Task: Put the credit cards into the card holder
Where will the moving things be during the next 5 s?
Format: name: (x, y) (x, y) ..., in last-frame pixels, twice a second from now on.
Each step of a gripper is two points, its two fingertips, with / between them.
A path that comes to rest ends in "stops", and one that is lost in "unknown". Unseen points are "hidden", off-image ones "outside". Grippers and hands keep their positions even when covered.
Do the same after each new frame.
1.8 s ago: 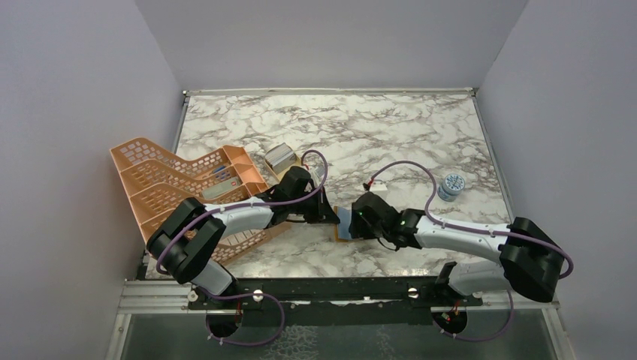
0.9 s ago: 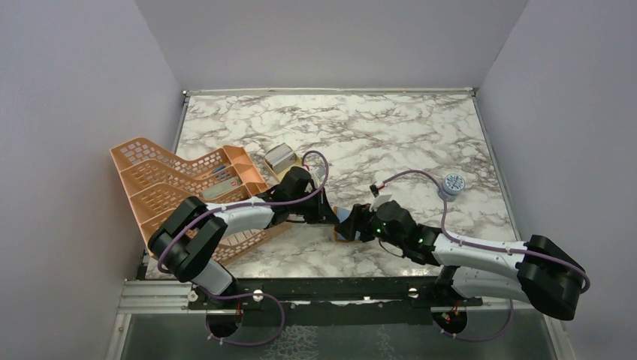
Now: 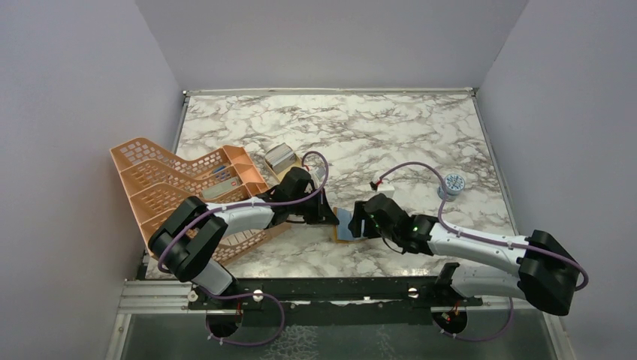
robot's right gripper: (350, 225)/(368, 223) (350, 228)/(369, 226) (354, 227)/(374, 225) (352, 227)/(372, 225) (346, 227)/(364, 226) (346, 225)/(361, 225) (340, 226)/(352, 226) (337, 225)/(347, 225) (337, 212)/(350, 211) (355, 221)/(372, 221) (358, 221)/(375, 221)

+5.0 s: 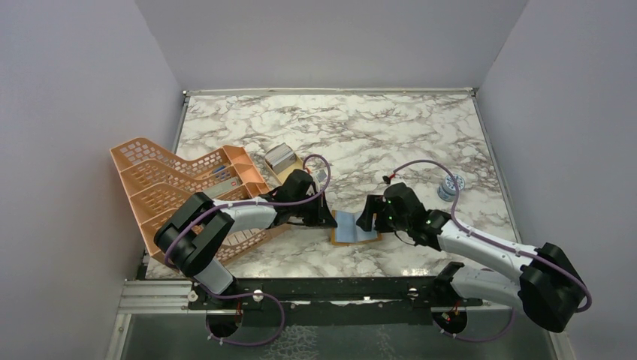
robot's left gripper: (337, 225)/(337, 225) (337, 225)/(337, 225) (337, 225)/(337, 225) (337, 226)/(337, 226) (337, 226)/(337, 226) (330, 215)/(338, 215) (311, 175)/(329, 175) (292, 149)/(309, 155) (280, 146)/(295, 154) (285, 150)/(292, 155) (283, 150)/(290, 156)
robot's right gripper: (358, 221)/(375, 221) (354, 224)/(371, 224) (345, 226)/(359, 226) (338, 224)/(349, 224) (336, 224)/(347, 224) (343, 221)/(352, 221) (341, 226)/(354, 226) (335, 228)/(347, 227) (332, 231)/(343, 228) stops

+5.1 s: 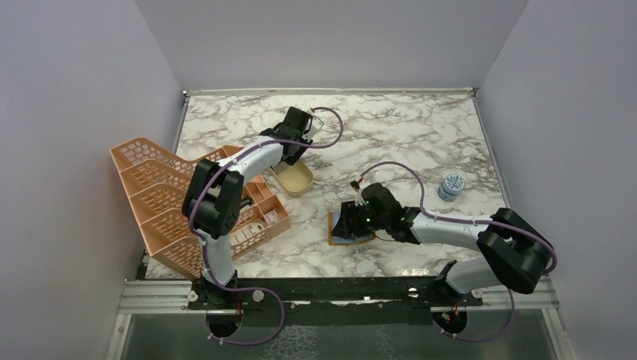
grey credit card: hidden hidden hidden hidden hidden hidden hidden (301, 168) (324, 197) (341, 215) (349, 226)
robot's left gripper: (282, 150)/(290, 157) (284, 152)/(290, 157) (285, 152)/(289, 156) (285, 152)/(289, 156) (286, 153)/(288, 155) (287, 155)/(288, 156) (289, 155)/(289, 155) (303, 153)/(303, 153) (328, 188)/(328, 188) (341, 206)/(341, 206) (346, 214)/(346, 214)
robot's right gripper: (332, 233)/(343, 231) (333, 234)/(344, 231) (333, 233)/(344, 231) (333, 234)/(344, 231) (334, 234)/(345, 232) (334, 234)/(345, 232) (334, 233)/(345, 230) (348, 228)/(356, 227) (363, 228)/(371, 227) (364, 219)/(372, 219) (366, 215)/(378, 213)

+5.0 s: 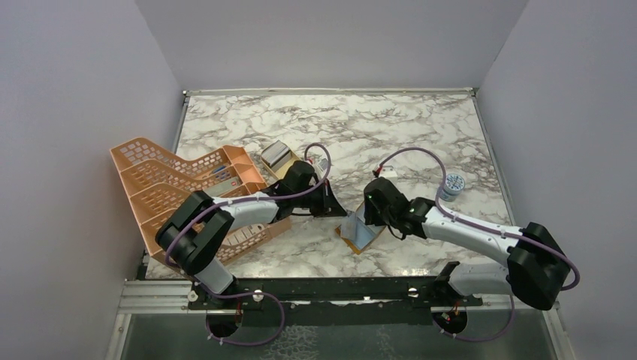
tan card holder with blue sleeves: (363, 226) (365, 226) (363, 226) (355, 229) (349, 231) (349, 230) (351, 230) stops
robot's right gripper: (366, 214)/(378, 213) (365, 210)/(379, 207) (372, 210)/(385, 207) (371, 229)/(378, 230) (369, 233)/(374, 235) (369, 225)/(378, 227) (364, 217)/(370, 217) (370, 221)/(375, 221) (374, 229)/(378, 229) stops

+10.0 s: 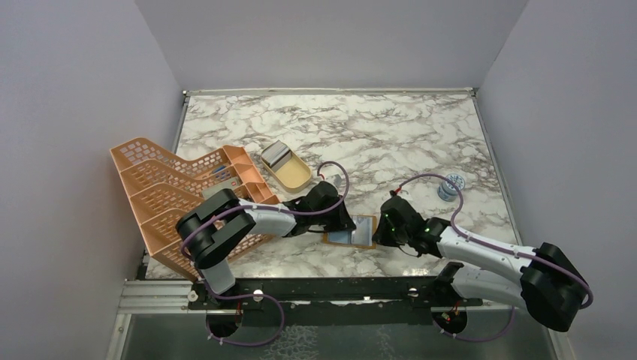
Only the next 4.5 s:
robot's left gripper: (354, 227)/(356, 227) (350, 225)/(356, 224) (355, 226)/(359, 225) (356, 217)/(365, 217) (322, 163)/(334, 165) (280, 145)/(291, 151) (272, 150)/(283, 158) (270, 151)/(281, 161) (270, 151)/(278, 158) (272, 149)/(278, 155)
robot's right gripper: (373, 237)/(376, 238) (373, 238)/(376, 238) (373, 237)/(376, 237) (373, 233)/(379, 234) (369, 224)/(375, 225) (364, 221)/(371, 221) stops

